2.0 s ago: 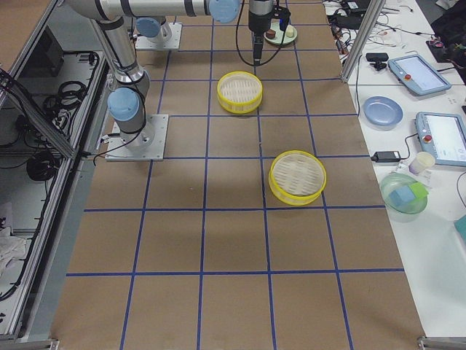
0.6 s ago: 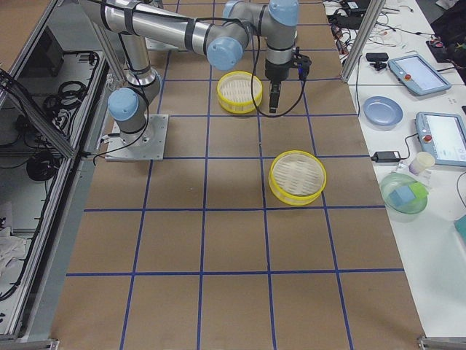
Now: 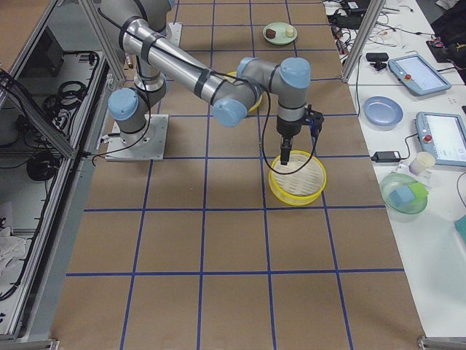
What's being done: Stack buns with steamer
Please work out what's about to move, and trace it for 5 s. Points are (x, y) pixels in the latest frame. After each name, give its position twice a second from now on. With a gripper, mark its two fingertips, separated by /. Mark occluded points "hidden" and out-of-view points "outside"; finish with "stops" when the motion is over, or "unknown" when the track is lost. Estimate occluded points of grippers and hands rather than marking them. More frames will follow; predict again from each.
yellow steamer tray: (297, 177) (297, 177) (296, 178) (293, 178) (287, 177) (283, 168) (280, 157) (276, 144) (269, 127) (261, 110) (255, 97)
robot's left gripper: outside (279, 5)/(281, 14) (286, 18)/(288, 27) (287, 26)/(289, 34) (288, 31)/(289, 35) (287, 26)/(288, 28) (283, 28)/(283, 29) (263, 55)/(264, 56) (243, 74)/(244, 75) (238, 70)/(241, 77) (252, 47)/(257, 55)
robot's right gripper: (287, 145)/(284, 164) (290, 178)/(290, 197) (294, 183)/(297, 203) (292, 188)/(295, 204) (291, 196)/(292, 200) (292, 190)/(293, 192) (283, 174)/(283, 176) (274, 156)/(274, 158) (268, 137)/(267, 139) (253, 121)/(253, 123) (249, 112)/(248, 113)

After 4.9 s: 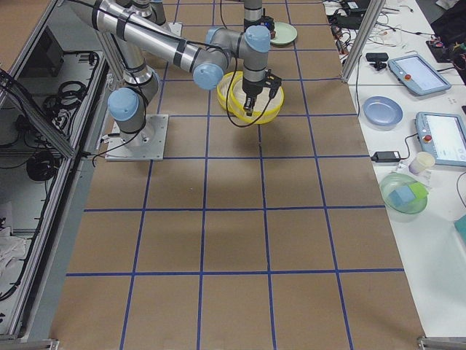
yellow steamer tray: (256, 100) (252, 88) (248, 82) (245, 81) (243, 80) (242, 81) (240, 81) stops
brown bun: (270, 34) (270, 34) (270, 34) (270, 34) (271, 34) (271, 34) (272, 34) (273, 30) (274, 26) (275, 23) (258, 43)
robot's left gripper: (248, 54)/(253, 62) (263, 23)/(267, 31) (264, 8)/(267, 17) (266, 15)/(268, 24) (269, 24)/(267, 32) (268, 29)/(266, 36) (268, 34)/(268, 35) (270, 30)/(269, 31) (272, 25)/(272, 25) (272, 24)/(272, 25) (257, 41)/(258, 41)
robot's right gripper: (250, 114)/(250, 115) (244, 102)/(243, 103) (237, 93)/(237, 94) (234, 90)/(233, 91) (232, 91)/(232, 92) (231, 91)/(230, 92) (229, 92)/(228, 92) (227, 93)/(225, 95) (228, 89)/(220, 96) (238, 79)/(230, 89) (258, 52)/(251, 65)

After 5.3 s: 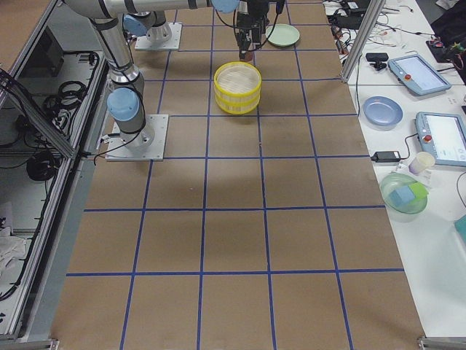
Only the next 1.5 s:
brown bun: (248, 55) (235, 72) (234, 81) (228, 79)
robot's left gripper: (244, 55)/(245, 55) (233, 63)/(235, 65) (240, 49)/(245, 54) (255, 11)/(259, 19)
robot's right gripper: (263, 37)/(259, 52) (258, 29)/(255, 43) (254, 32)/(255, 45) (254, 32)/(255, 46)

